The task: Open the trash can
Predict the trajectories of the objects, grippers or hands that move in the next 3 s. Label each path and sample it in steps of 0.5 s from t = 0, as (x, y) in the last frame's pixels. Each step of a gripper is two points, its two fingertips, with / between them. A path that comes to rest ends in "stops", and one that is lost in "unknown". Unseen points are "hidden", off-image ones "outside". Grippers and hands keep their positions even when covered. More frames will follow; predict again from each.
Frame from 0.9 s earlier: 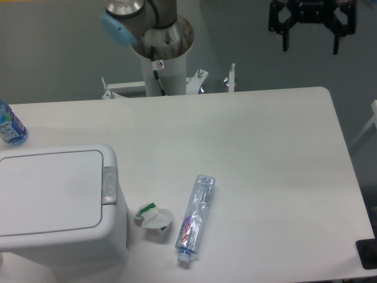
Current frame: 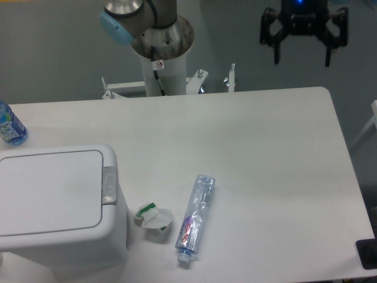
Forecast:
gripper: (329, 58)/(283, 57) (278, 131)/(231, 139) (191, 166)/(146, 171) (160, 179)/(113, 181) (155, 185)/(109, 187) stops

